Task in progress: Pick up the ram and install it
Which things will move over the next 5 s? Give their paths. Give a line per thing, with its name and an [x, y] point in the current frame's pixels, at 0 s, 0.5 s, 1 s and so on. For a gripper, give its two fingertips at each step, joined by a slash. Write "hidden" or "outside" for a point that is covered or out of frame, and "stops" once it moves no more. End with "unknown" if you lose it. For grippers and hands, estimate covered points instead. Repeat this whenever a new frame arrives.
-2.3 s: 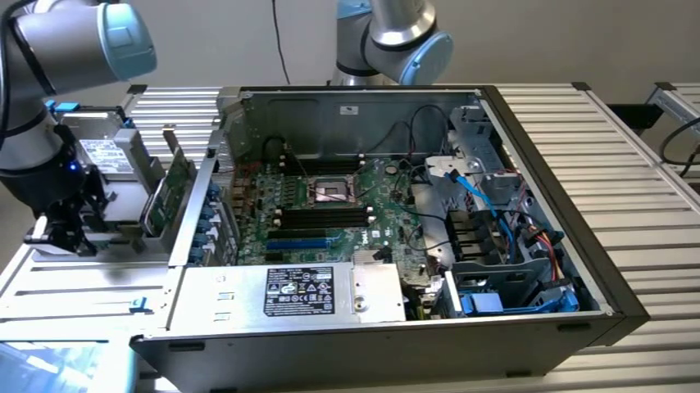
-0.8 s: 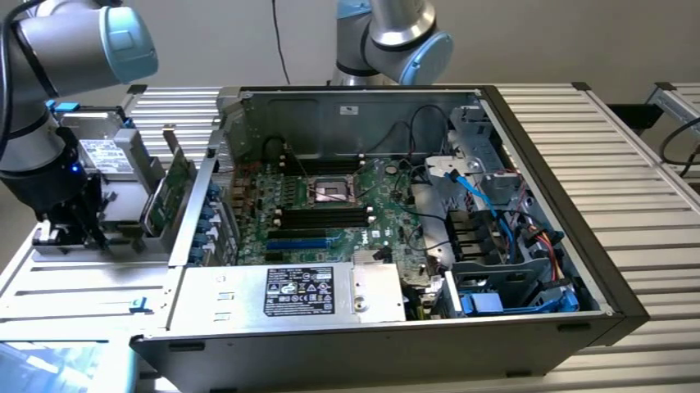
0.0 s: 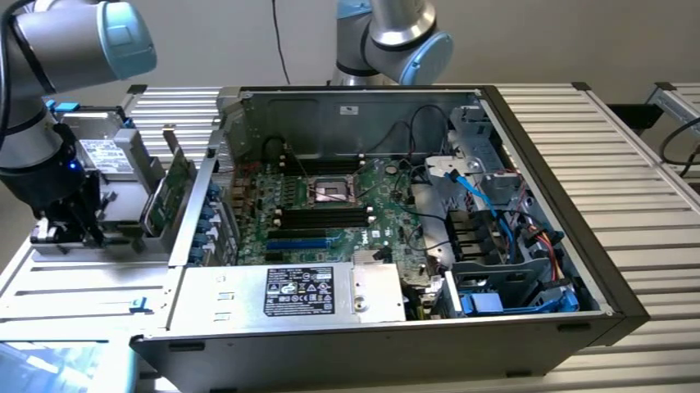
green RAM stick: [87, 242] [79, 234] [70, 224] [59, 214] [58, 202] [59, 189] [60, 176] [61, 163] [68, 150] [81, 138] [98, 131]
gripper: [95, 242]/[94, 244] [87, 233]/[86, 235] [79, 223]/[78, 226] [71, 213]/[69, 215] [63, 202]/[61, 204] [61, 190]/[60, 192] [67, 177]/[65, 179] [75, 163]/[73, 165] [84, 148]/[82, 150] [96, 134]/[94, 137] [114, 127]/[112, 129]

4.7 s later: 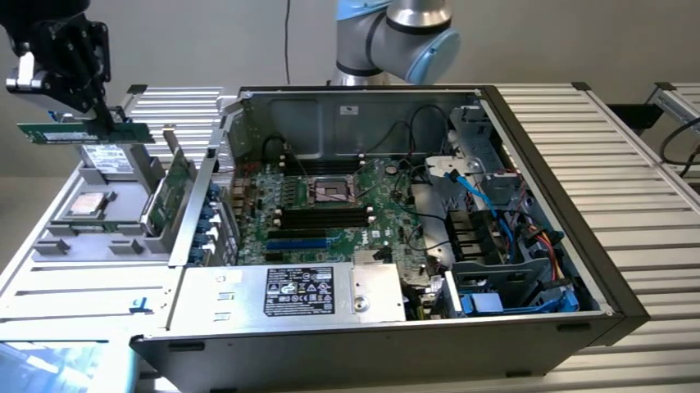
green RAM stick: [86, 133] [106, 130] [126, 127] [147, 126] [168, 125] [189, 124] [210, 122] [231, 121] [252, 120] [269, 116] [282, 112]
gripper: [103, 130]/[101, 133] [122, 126]/[120, 128] [143, 124]/[142, 127] [164, 123]/[163, 125] [185, 122]/[184, 124] [206, 121]/[206, 123] [227, 120]/[227, 122] [248, 119]/[248, 121] [270, 117]/[269, 119] [287, 113]/[287, 115] [297, 108]/[297, 110]

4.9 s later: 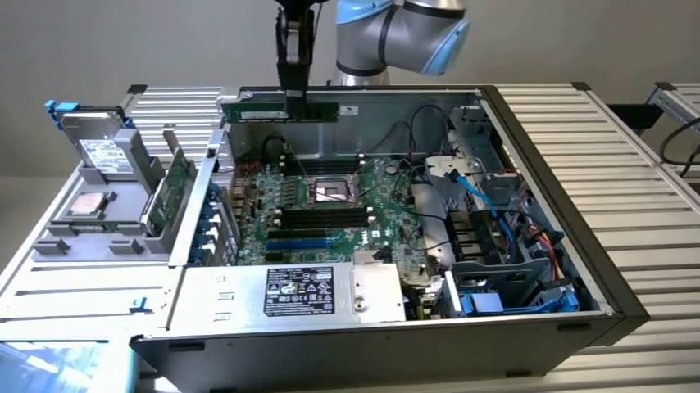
green RAM stick: [280, 112] [291, 110] [302, 109] [308, 108] [313, 107] [313, 106] [314, 105] [314, 107] [314, 111] [314, 115] [314, 120]
gripper: [295, 109]/[295, 111] [306, 106]/[306, 108] [316, 105]/[316, 108] [323, 105]/[323, 107] [326, 103]/[326, 105] [326, 103]/[326, 105] [327, 101]/[327, 102] [327, 102]/[327, 104] [327, 106]/[327, 108] [327, 112]/[327, 114] [328, 117]/[328, 119]

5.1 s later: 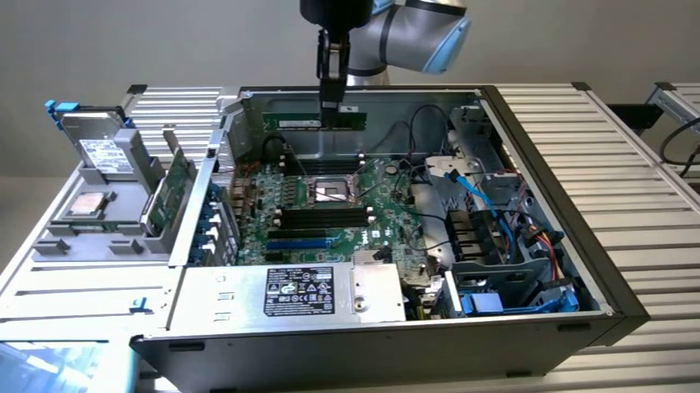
green RAM stick: [314, 121] [315, 127] [317, 132] [319, 138] [319, 140] [319, 143] [318, 146] [317, 149] [318, 154] [318, 158] [319, 161]
gripper: [328, 118]/[328, 120] [328, 124]/[328, 126] [330, 129]/[330, 131] [332, 134]/[332, 136] [332, 138]/[332, 140] [333, 140]/[333, 142] [331, 143]/[331, 145] [331, 147]/[331, 149] [331, 151]/[331, 153] [331, 155]/[331, 157] [332, 158]/[332, 159]

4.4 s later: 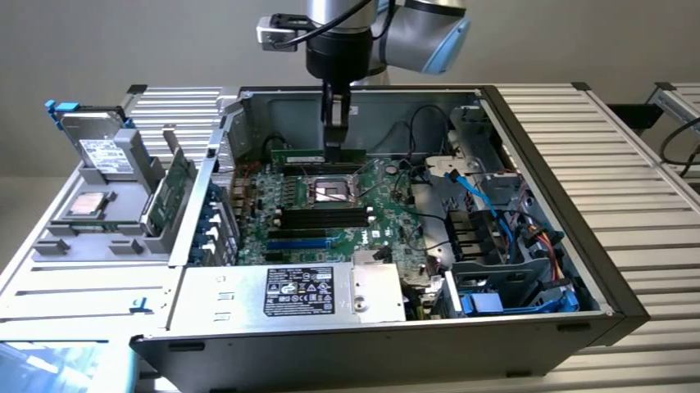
green RAM stick: [318, 157] [319, 161] [319, 164] [320, 168] [321, 172] [322, 176] [323, 179] [323, 181] [323, 184] stops
gripper: [331, 154]/[331, 156] [332, 157]/[332, 159] [333, 161]/[333, 162] [333, 165]/[333, 167] [334, 170]/[334, 172] [335, 174]/[335, 176] [335, 177]/[335, 179] [335, 179]/[335, 181] [335, 181]/[335, 182] [335, 183]/[335, 185] [335, 186]/[335, 188]

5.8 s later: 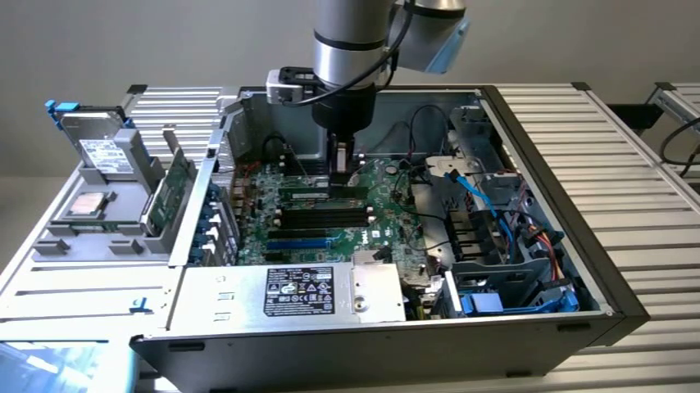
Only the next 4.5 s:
green RAM stick: [324, 193] [324, 196] [324, 199] [324, 202] [324, 204] [324, 206] stops
gripper: [335, 191]/[335, 193] [335, 194]/[335, 196] [335, 197]/[335, 199] [335, 199]/[335, 201] [335, 202]/[335, 204] stops

